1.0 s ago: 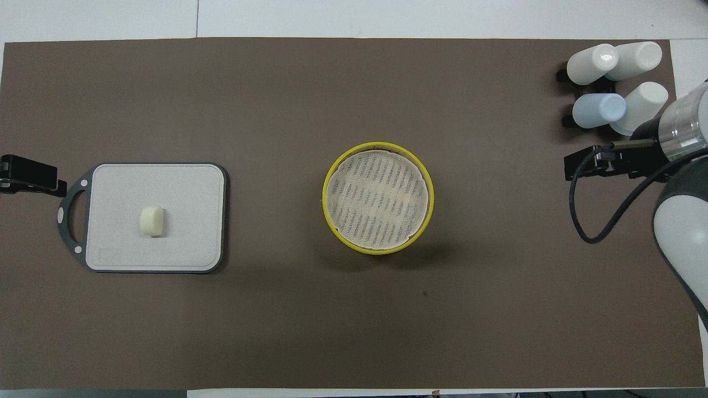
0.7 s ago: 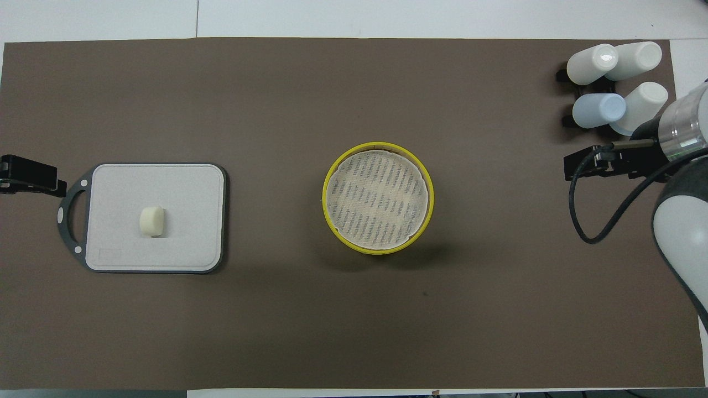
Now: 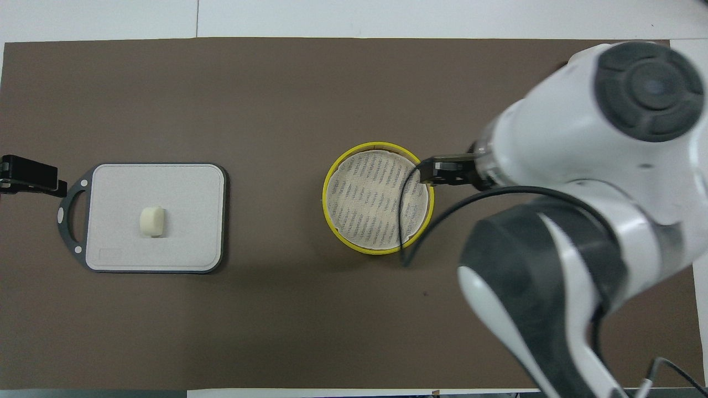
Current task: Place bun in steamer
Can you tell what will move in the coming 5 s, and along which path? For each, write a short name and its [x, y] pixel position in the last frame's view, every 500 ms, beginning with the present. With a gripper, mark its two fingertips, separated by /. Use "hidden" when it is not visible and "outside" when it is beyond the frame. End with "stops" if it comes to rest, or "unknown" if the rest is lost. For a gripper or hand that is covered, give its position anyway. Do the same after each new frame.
small white bun: [153, 221] [153, 221] [153, 221] [153, 221] [155, 217] [240, 182] [304, 178] hidden [366, 198] hidden hidden
yellow-rimmed woven steamer lid: [378, 198] [378, 198] [378, 198] [378, 198] [408, 189] [567, 165] [620, 158] [618, 159] hidden hidden [383, 194]
robot's left gripper: [62, 189]/outside [120, 215]/[72, 219] [165, 229]/[126, 231] [167, 220]/[135, 222] [160, 217]/[146, 218] [205, 169]/[191, 175] [357, 187]/[343, 193] [373, 192]/[357, 200] [347, 178]/[309, 201] [152, 178]/[100, 196] [87, 201]/[28, 206]
robot's right gripper: [491, 180]/[434, 179] [354, 183]/[308, 183] [341, 189]/[309, 190] [329, 195]/[318, 195] [358, 185]/[354, 185] [508, 176]/[504, 177] [539, 182]/[535, 184] [539, 184]/[535, 185] [477, 171]/[473, 172] [342, 197]/[339, 197] [329, 193]/[326, 193]

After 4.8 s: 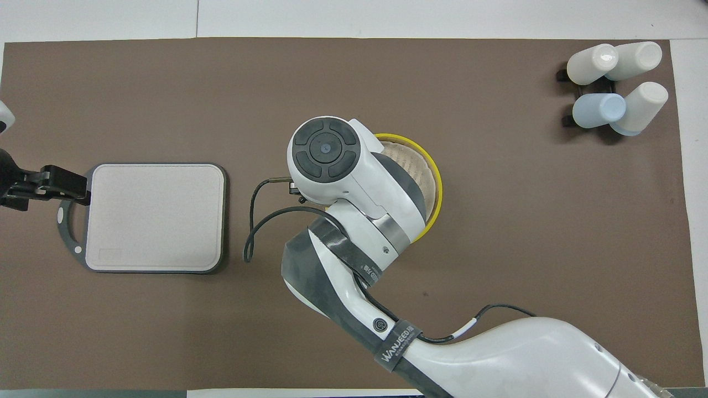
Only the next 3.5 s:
robot's left gripper: [87, 197]/[29, 203] [80, 201]/[19, 206] [79, 186]/[19, 191] stops
robot's right gripper: [329, 191]/[326, 191] [327, 197]/[324, 197] [327, 198]/[324, 198] [327, 194]/[323, 194] [345, 194]/[310, 193] [482, 161]/[426, 156] [651, 187]/[582, 185] [644, 181]/[581, 179]

